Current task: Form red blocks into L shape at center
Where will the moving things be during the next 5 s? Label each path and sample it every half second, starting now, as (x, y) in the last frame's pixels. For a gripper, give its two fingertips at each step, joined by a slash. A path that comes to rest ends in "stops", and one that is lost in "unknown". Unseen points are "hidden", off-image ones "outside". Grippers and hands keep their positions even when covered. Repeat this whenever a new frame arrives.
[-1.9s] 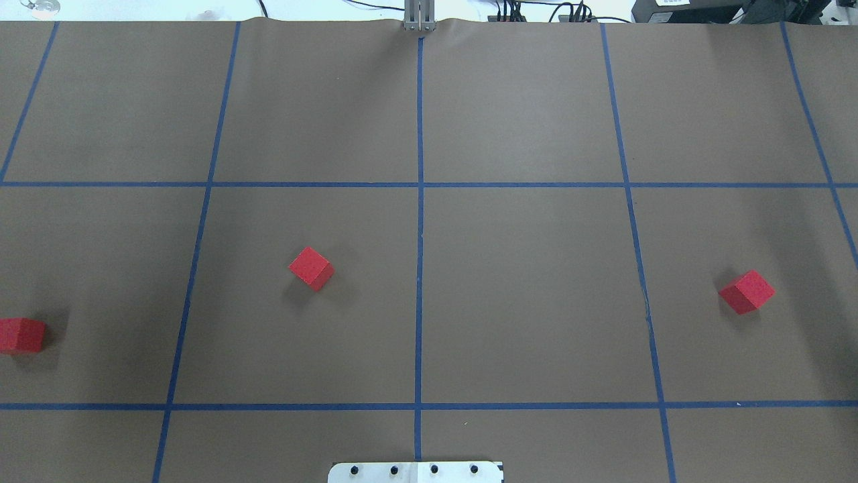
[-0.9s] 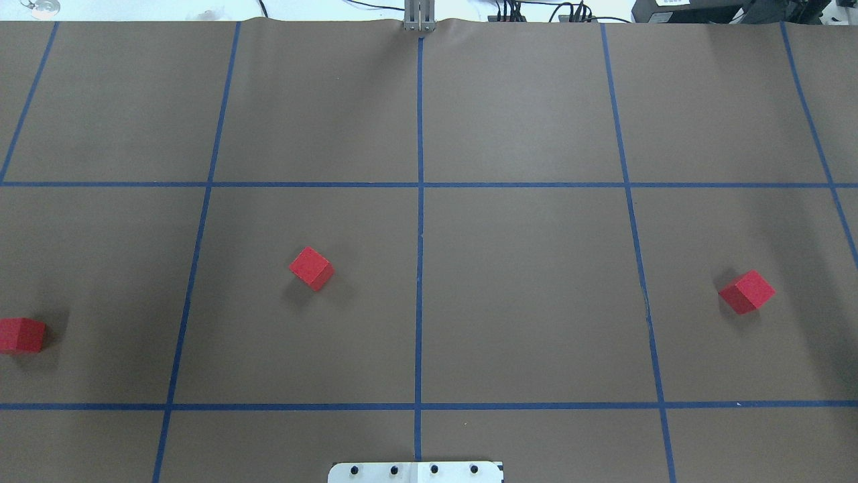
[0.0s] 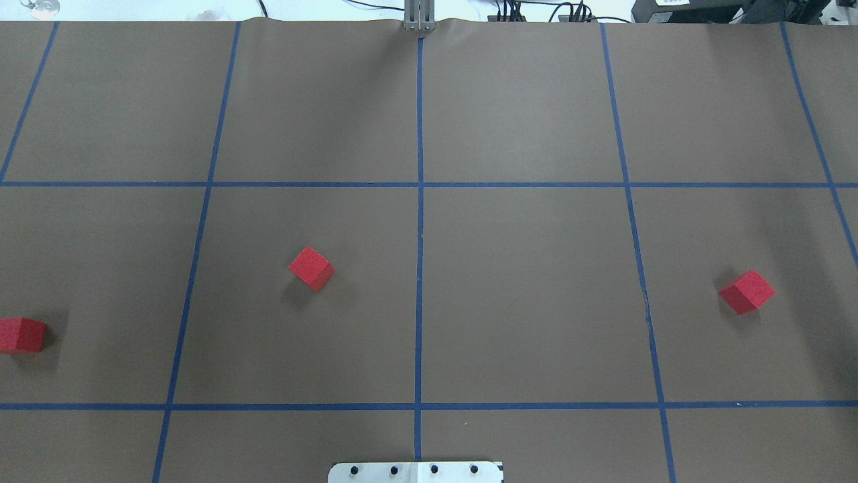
robot's left gripper: outside (82, 150)/(142, 145) (201, 199)/(256, 176) (249, 228)/(297, 197) (268, 244)/(311, 211) (278, 258)/(319, 226) (281, 267)/(322, 236) (284, 276)/(324, 246) (289, 279)/(329, 248) (299, 277)/(328, 255) (308, 270)/(333, 252)

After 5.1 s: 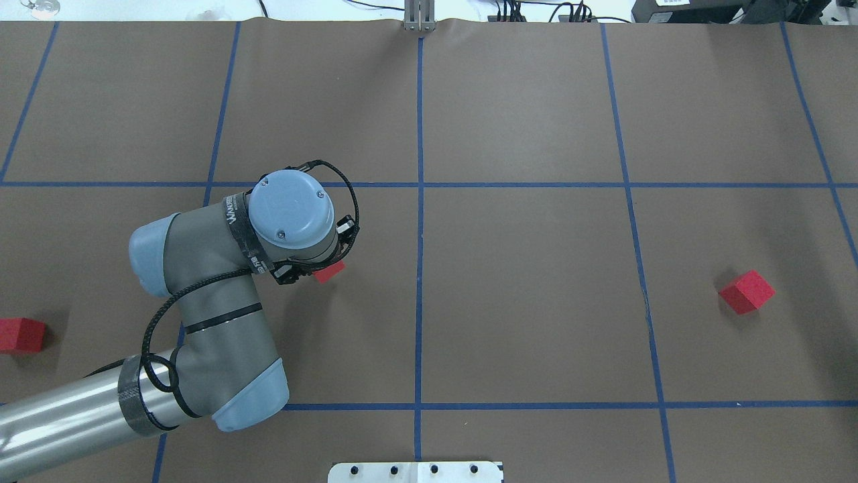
red block: (323, 262) (361, 243) (411, 223) (423, 214) (420, 211) (421, 214) stops
robot's left gripper: (310, 267)/(336, 250) (345, 242)/(374, 233) (400, 221)/(429, 218) (408, 212)/(437, 211) (403, 207)/(432, 207) (406, 211)/(434, 211) (409, 213)/(437, 214) (406, 214)/(435, 214) (395, 213)/(442, 213) (396, 205)/(445, 204) (391, 182)/(442, 179)

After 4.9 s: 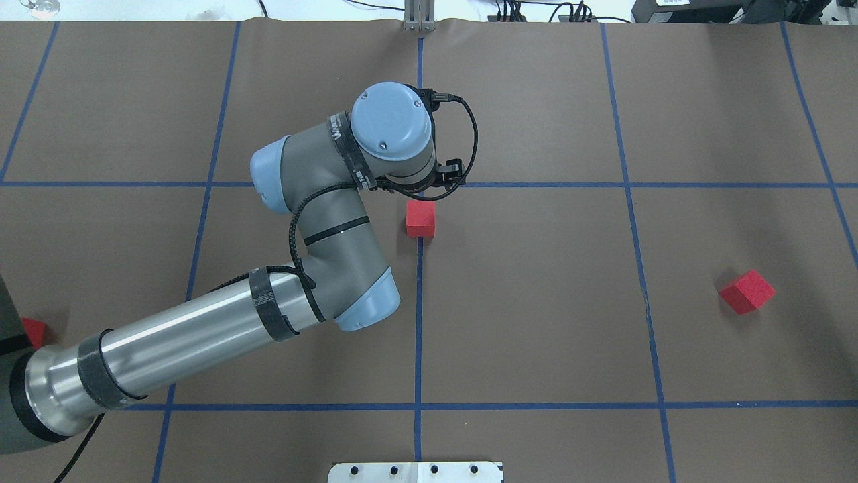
red block: (747, 291) (747, 291) (747, 291) (747, 291) (747, 291) (747, 291) (746, 292) (745, 291) (745, 286) (722, 260) (634, 234)
robot's left gripper: (394, 185)/(444, 183) (344, 163)/(396, 158) (305, 164)/(357, 158) (272, 161)/(324, 156) (209, 155)/(262, 155) (204, 155)/(257, 156) (204, 155)/(256, 156) (204, 155)/(257, 156) (205, 155)/(258, 156) (204, 155)/(257, 156) (172, 165)/(223, 169)
robot's right gripper: outside (836, 200)/outside (767, 237)/(805, 215) (748, 264)/(785, 240) (740, 280)/(776, 254) (736, 294)/(772, 268) (731, 306)/(765, 280) (734, 311)/(765, 288) (740, 308)/(760, 293) (732, 281)/(753, 266) (623, 234)/(648, 226)

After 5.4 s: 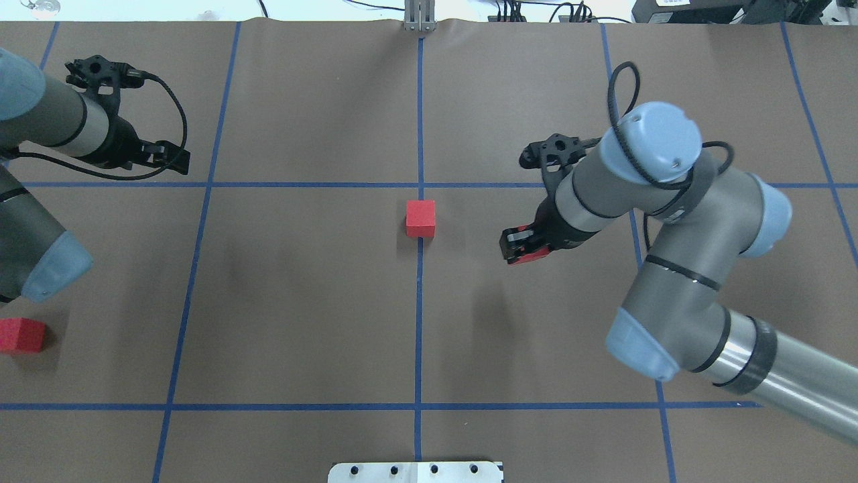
red block: (530, 244) (445, 258) (403, 252) (411, 249) (419, 239) stops
robot's left gripper: (134, 163)/(186, 168) (56, 141)/(108, 149) (20, 148)/(71, 154) (19, 151)/(71, 156) (20, 152)/(71, 157) (19, 153)/(71, 158) (19, 154)/(70, 159) (18, 155)/(69, 160) (19, 155)/(70, 160) (13, 157)/(65, 162) outside/(19, 205)
robot's right gripper: (515, 256)/(543, 250) (427, 270)/(457, 267) (387, 262)/(417, 263) (398, 258)/(426, 259) (407, 249)/(434, 249) (410, 247)/(438, 247) (410, 247)/(438, 246) (408, 243)/(439, 243) (399, 240)/(447, 240) (399, 213)/(449, 216) (458, 189)/(509, 193)

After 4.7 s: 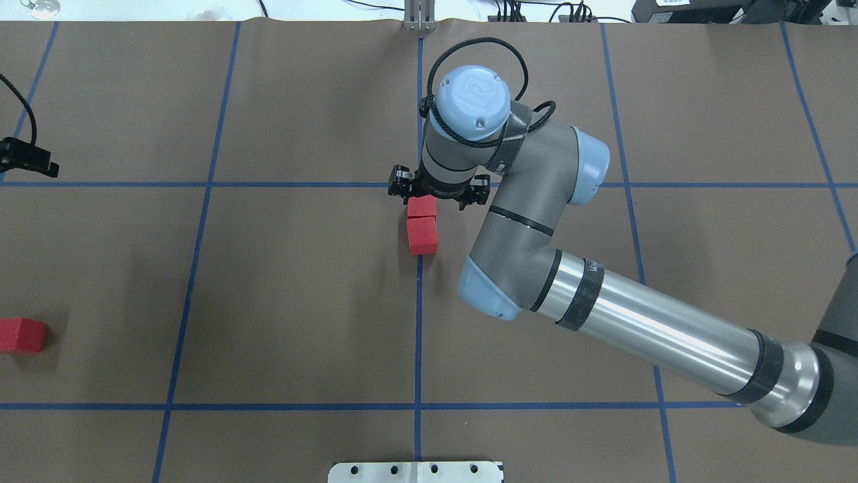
red block: (20, 335) (20, 335) (20, 335) (20, 335) (20, 335) (20, 335) (20, 335) (23, 332) (77, 299) (178, 242) (276, 197)
robot's left gripper: outside/(51, 173) outside/(10, 221) outside/(30, 261) outside/(27, 292) outside/(35, 313) outside/(37, 331) outside/(36, 334) (7, 331)/(38, 329) (62, 297)/(96, 291) (177, 241)/(204, 223) (272, 204)/(288, 180)
robot's right gripper: (412, 200)/(463, 205) (487, 189)/(538, 190) (527, 191)/(577, 188) (530, 192)/(580, 189) (530, 192)/(580, 189) (530, 192)/(580, 189) (530, 192)/(580, 189) (530, 192)/(580, 188) (532, 192)/(582, 189) (540, 188)/(590, 186) (579, 178)/(629, 170)

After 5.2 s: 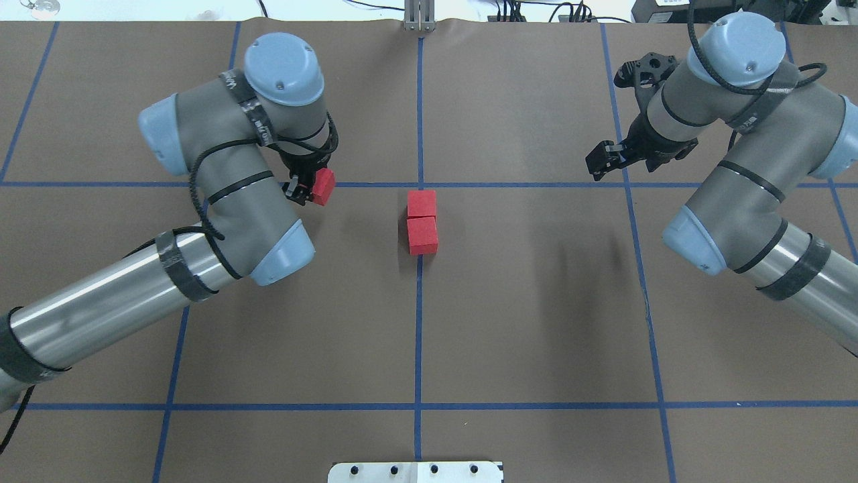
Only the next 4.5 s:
red block: (315, 185) (346, 181) (368, 187) (374, 184) (378, 191) (382, 198) (385, 202) (388, 205) stops
robot's left gripper: (306, 196)/(319, 172) (339, 194)/(347, 169) (365, 200)/(370, 175) (371, 195)/(377, 171) (377, 203)/(382, 178) (379, 211)/(385, 186) (381, 212)/(387, 188) (384, 217)/(390, 193) stops
robot's right gripper: (596, 176)/(646, 167) (614, 179)/(662, 169) stops

